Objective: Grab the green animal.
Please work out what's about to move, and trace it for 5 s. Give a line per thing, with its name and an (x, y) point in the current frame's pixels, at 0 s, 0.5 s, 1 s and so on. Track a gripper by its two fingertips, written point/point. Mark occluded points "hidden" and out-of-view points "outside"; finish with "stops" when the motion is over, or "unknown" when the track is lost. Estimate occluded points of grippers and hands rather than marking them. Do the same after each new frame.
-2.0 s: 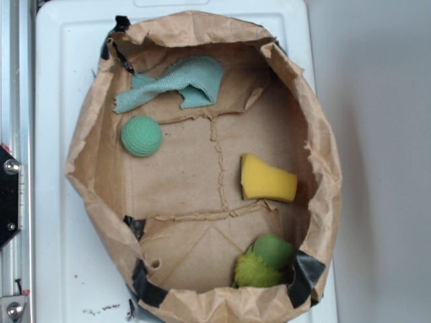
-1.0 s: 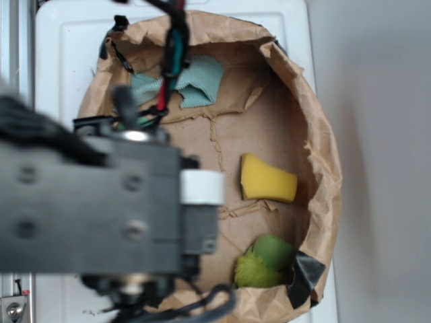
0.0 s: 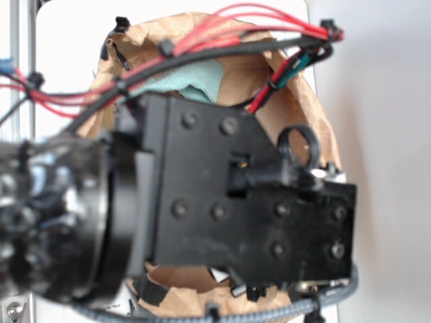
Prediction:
robot's right gripper: (210, 167)/(245, 234) (231, 169)/(261, 235) (236, 153)/(268, 211) (245, 157)/(277, 208) (250, 184)/(281, 232) (265, 234)/(297, 287) (274, 238)/(307, 290) (278, 237)/(302, 280) (271, 236)/(283, 262) (271, 226)/(279, 241) (268, 212)/(279, 234)

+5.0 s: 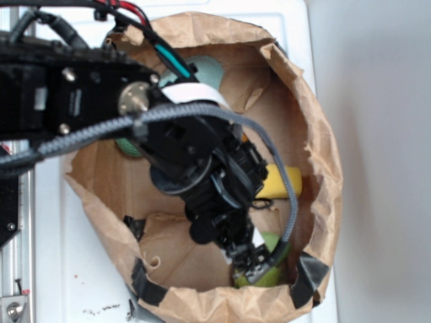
green plush animal: (261, 262) (261, 262) (261, 262) (261, 261) (259, 259) (258, 258) (216, 271) (214, 273) stops
yellow sponge: (271, 180) (271, 180) (271, 180) (284, 180) (297, 182) (299, 176) (288, 183) stops
robot's right gripper: (268, 212)/(279, 234) (269, 216)/(294, 268) (273, 232)/(299, 286) (288, 238)/(313, 293) (300, 242)/(323, 297) (294, 255)/(305, 285) (288, 267)/(294, 284) (286, 255)/(296, 281) (267, 228)/(269, 292) (269, 207)/(269, 277) (268, 209)/(266, 278)

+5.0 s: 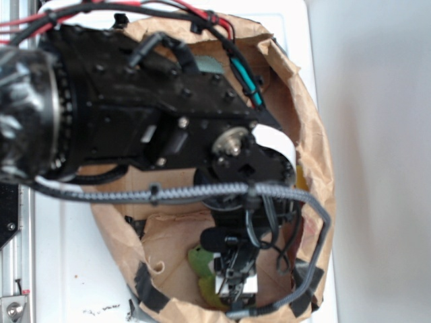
green plush animal: (212, 275) (213, 275) (213, 275) (213, 276) (213, 279) (216, 281) (220, 282) (208, 276) (200, 273) stops
robot's right gripper: (268, 209)/(266, 278) (273, 214)/(251, 281) (266, 226)/(224, 278) (258, 261)/(205, 298) (250, 278)/(197, 306) (251, 278)/(215, 299) (261, 260)/(231, 280) (270, 207)/(257, 224) (266, 190)/(241, 224) (272, 205)/(227, 256) (252, 243)/(200, 281)

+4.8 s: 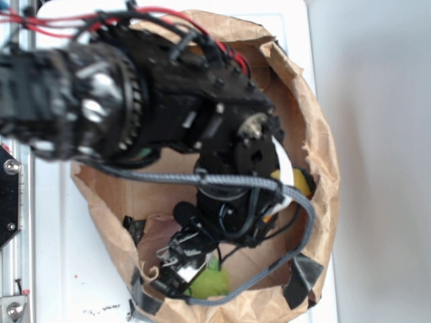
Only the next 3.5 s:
green plush animal: (200, 273) (200, 276) (197, 277) (199, 277) (209, 279) (239, 266) (218, 220) (155, 183)
yellow sponge: (288, 184) hidden hidden (277, 182) (277, 182) hidden (286, 182) (286, 182)
robot's right gripper: (261, 227)/(213, 272) (250, 258)/(193, 285) (224, 289)/(163, 297) (224, 291)/(165, 293) (245, 271)/(203, 277) (269, 247)/(229, 259) (258, 175)/(228, 211) (170, 129)/(151, 181)

